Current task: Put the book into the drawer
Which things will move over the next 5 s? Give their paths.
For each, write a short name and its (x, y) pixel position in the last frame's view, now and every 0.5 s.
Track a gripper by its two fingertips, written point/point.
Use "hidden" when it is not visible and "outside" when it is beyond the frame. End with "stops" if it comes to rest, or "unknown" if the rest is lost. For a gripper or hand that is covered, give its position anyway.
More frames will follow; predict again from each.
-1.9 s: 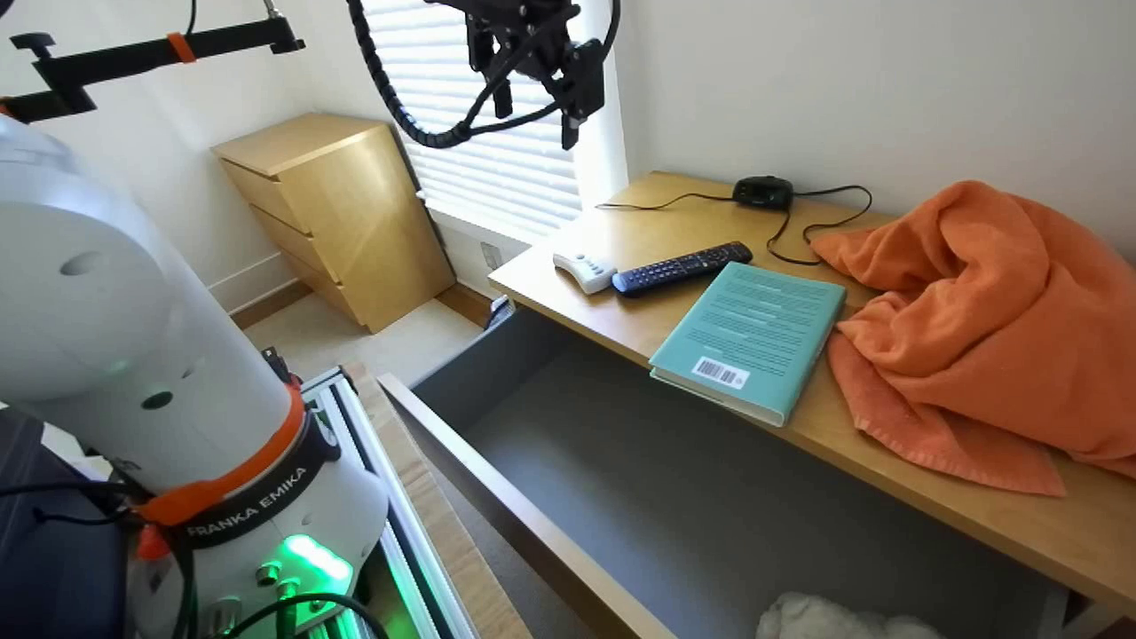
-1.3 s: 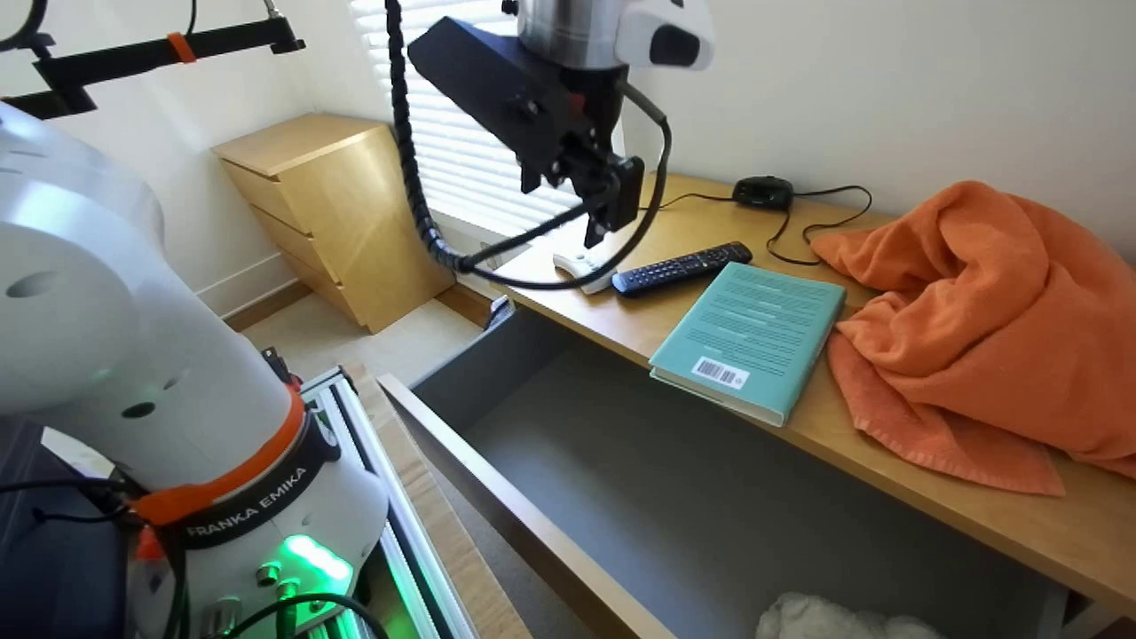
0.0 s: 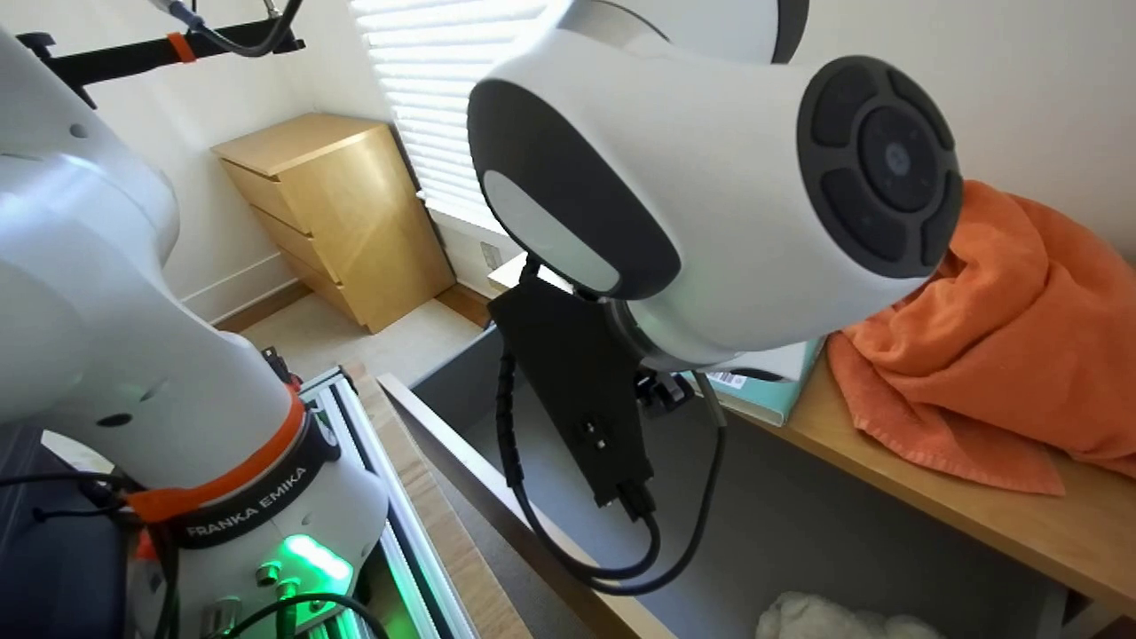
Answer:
black robot gripper: (577, 405)/(643, 376) (627, 417)/(657, 365) (677, 430)/(671, 355) (692, 434)/(684, 358) (702, 436)/(698, 363) (709, 437)/(705, 375) (714, 419)/(714, 381) (713, 418)/(713, 390) (710, 427)/(708, 381) (706, 435)/(703, 372) (699, 434)/(707, 371)

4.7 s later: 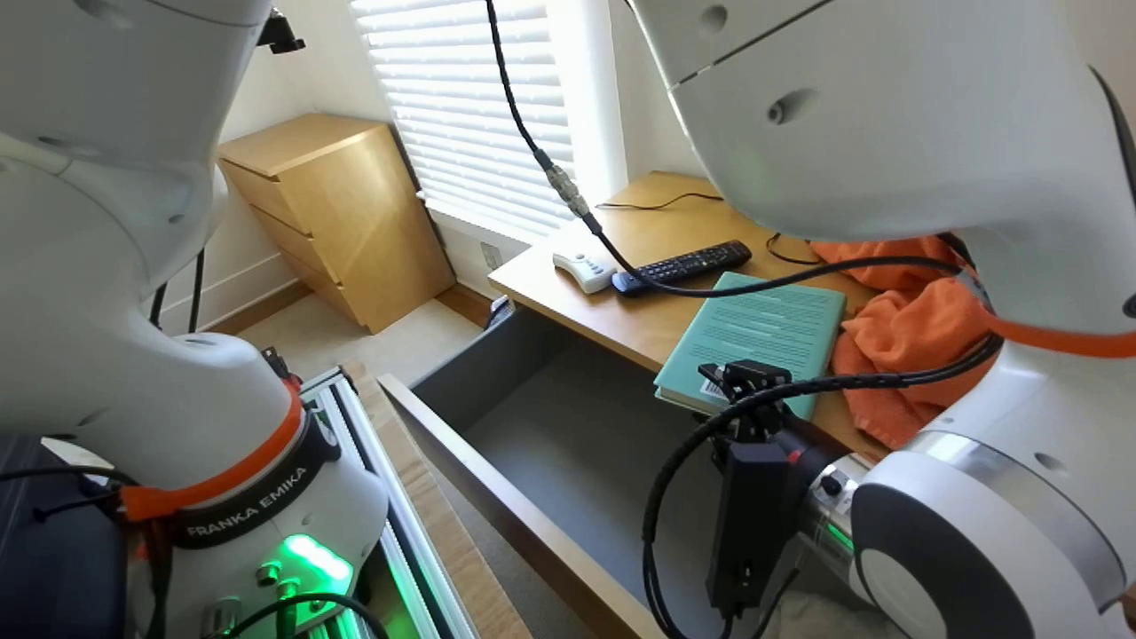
teal book: (754, 350) (754, 350) (750, 351) (740, 356) (723, 362) (711, 367) (715, 363) (719, 359) (723, 362) stops
black robot gripper: (705, 438)/(701, 369) (699, 429)/(707, 374) (702, 417)/(703, 385) (695, 422)/(697, 392) (683, 430)/(684, 400) (673, 435)/(675, 405) (675, 429)/(677, 400) (677, 423)/(679, 395) (680, 432)/(685, 393) (685, 450)/(695, 391) (694, 455)/(708, 383)

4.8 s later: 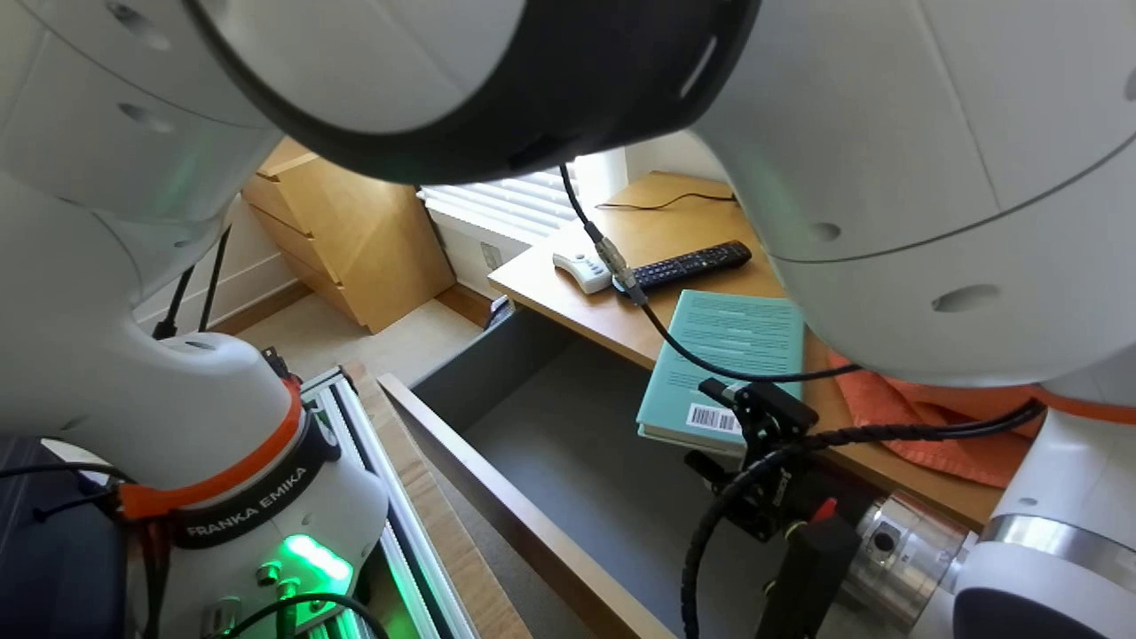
teal book: (726, 369) (726, 364) (723, 361) (720, 358) (699, 360) (658, 368) (630, 390) (614, 412) (603, 430) (592, 448) (621, 492)
black robot gripper: (687, 458)/(701, 385) (704, 450)/(718, 380) (709, 440)/(717, 385) (713, 431)/(716, 391) (699, 427)/(699, 395) (673, 433)/(672, 403) (655, 452)/(653, 422) (644, 467)/(642, 437) (637, 476)/(634, 447) (631, 486)/(627, 457) (646, 520)/(643, 493)

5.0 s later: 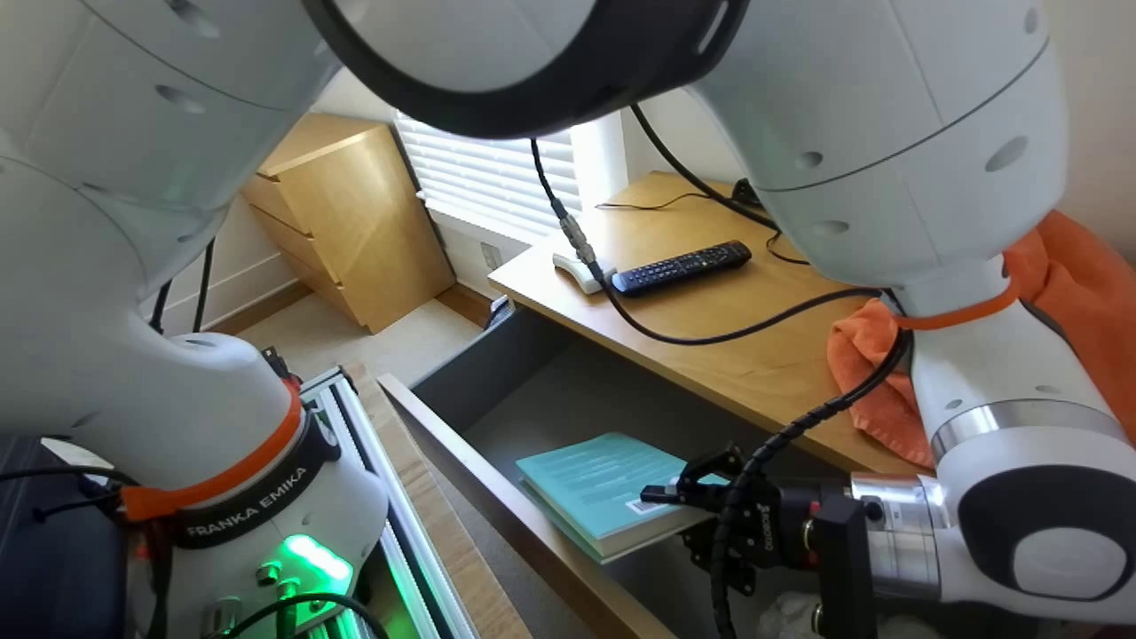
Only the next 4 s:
teal book: (621, 492) (644, 513) (655, 526) (659, 535) stops
black robot gripper: (646, 520)/(643, 493) (658, 537)/(655, 512) (674, 557)/(661, 510) (689, 571)/(665, 493) (694, 572)/(667, 483) (696, 543)/(656, 456) (671, 463)/(667, 425) (644, 380)/(681, 394) (621, 307)/(692, 367)

